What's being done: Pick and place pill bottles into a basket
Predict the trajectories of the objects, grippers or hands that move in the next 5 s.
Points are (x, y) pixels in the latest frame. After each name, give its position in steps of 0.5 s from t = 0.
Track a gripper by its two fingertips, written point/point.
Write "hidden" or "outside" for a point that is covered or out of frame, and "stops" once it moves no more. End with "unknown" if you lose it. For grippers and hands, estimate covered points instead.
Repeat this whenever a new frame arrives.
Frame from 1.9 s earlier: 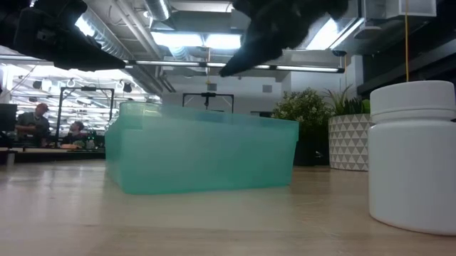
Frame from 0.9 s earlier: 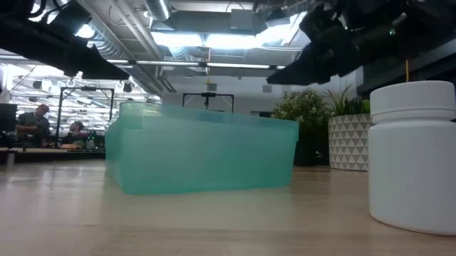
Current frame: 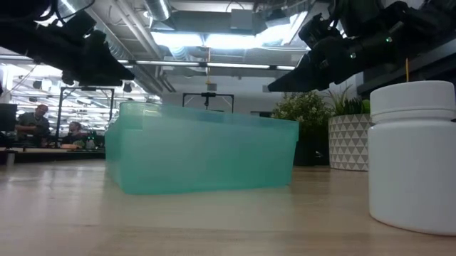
robot's left gripper: (123, 84)/(133, 78) (121, 106)/(136, 104) (123, 113)/(139, 114) (124, 121)/(139, 123) (118, 126)/(134, 127) (121, 141)/(136, 143) (122, 140)/(137, 141) (120, 139)/(134, 142) (124, 140)/(132, 141) (126, 136)/(132, 137) (137, 104)/(141, 102)

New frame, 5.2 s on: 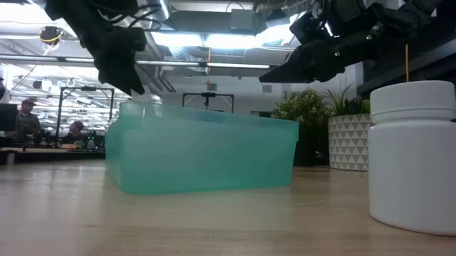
white pill bottle: (142, 108) (160, 84) (196, 73) (208, 80) (212, 104) (219, 112) hidden hidden hidden hidden hidden
robot's left gripper: (139, 98)/(142, 94) (157, 75)/(158, 70) (192, 67)/(192, 60) (208, 70)/(207, 65) (210, 95)/(209, 92) (216, 107)/(216, 105) (212, 128)/(211, 127) (210, 130)/(210, 130) (210, 130)/(209, 130) (211, 126)/(210, 125) (208, 101)/(206, 97)

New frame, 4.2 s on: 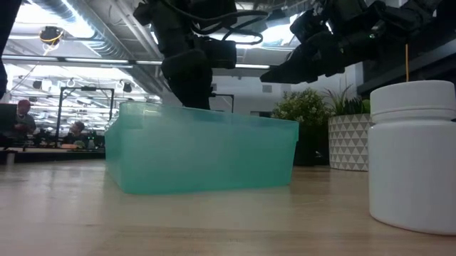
robot's left gripper: (210, 130)/(209, 129) (213, 114)/(212, 111) (209, 91)/(206, 88) (183, 74)/(183, 73) (157, 80)/(157, 80) (161, 76)/(161, 76) (168, 68)/(168, 68) (168, 70)/(168, 70) (167, 71)/(167, 71) (166, 74)/(166, 74) (166, 74)/(166, 74)
robot's right gripper: (261, 76)/(261, 77) (261, 76)/(261, 77) (261, 76)/(261, 76) (265, 82)/(264, 83) (273, 78)/(272, 78) (278, 70)/(277, 71) (311, 63)/(310, 63) (374, 9)/(373, 10) outside outside outside/(388, 16)

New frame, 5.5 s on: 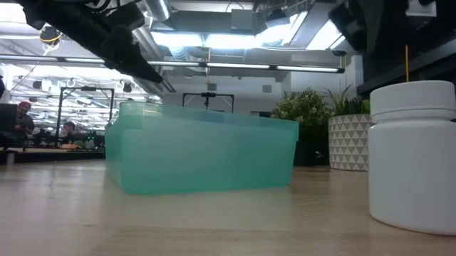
white pill bottle: (416, 158) (416, 158) (416, 158) (416, 158) (417, 157) (411, 132) (378, 79) (318, 45) (286, 59) (249, 77) (234, 102)
robot's left gripper: (161, 81)/(161, 81) (161, 81)/(161, 81) (161, 82)/(161, 82) (159, 83)/(159, 83) (159, 84)/(159, 84) (159, 84)/(159, 84) (155, 89)/(155, 89) (156, 87)/(156, 87) (161, 80)/(161, 80) stops
robot's right gripper: outside/(381, 51) outside/(367, 77) outside/(363, 117) outside/(360, 115) outside/(357, 112) (437, 104)/(373, 116) (387, 26)/(345, 45) (328, 11)/(304, 23) (294, 32)/(275, 40) (253, 52)/(239, 57) (232, 83)/(222, 85)

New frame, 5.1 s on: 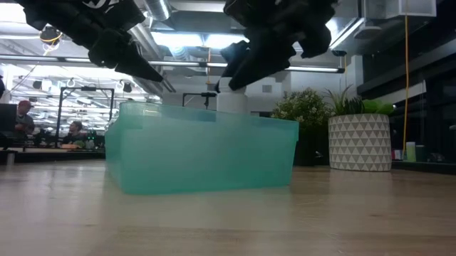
robot's right gripper: (232, 83)/(221, 86) (231, 102)/(222, 103) (231, 118)/(222, 118) (229, 125)/(221, 126) (230, 125)/(222, 126) (231, 130)/(222, 131) (232, 130)/(222, 131) (232, 130)/(221, 131) (230, 127)/(218, 128) (231, 93)/(219, 98) (249, 65)/(249, 66)

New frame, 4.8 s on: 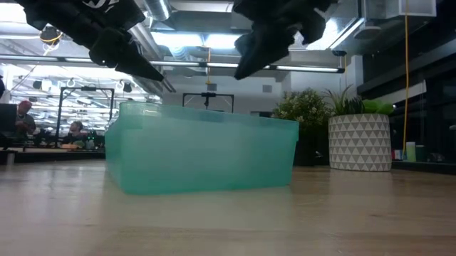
robot's left gripper: (162, 79)/(162, 79) (167, 72)/(167, 72) (165, 73)/(167, 72) (166, 76)/(170, 71) (189, 93)/(191, 92) (202, 114)/(203, 113) (200, 133)/(200, 134) (198, 142)/(198, 143) (198, 142)/(198, 143) (198, 141)/(198, 142) (190, 111)/(189, 111)
robot's right gripper: (242, 74)/(238, 76) (267, 77)/(267, 78) (278, 83)/(278, 83) (281, 89)/(281, 89) (277, 82)/(277, 82) (282, 90)/(281, 91) (286, 96)/(286, 97) stops

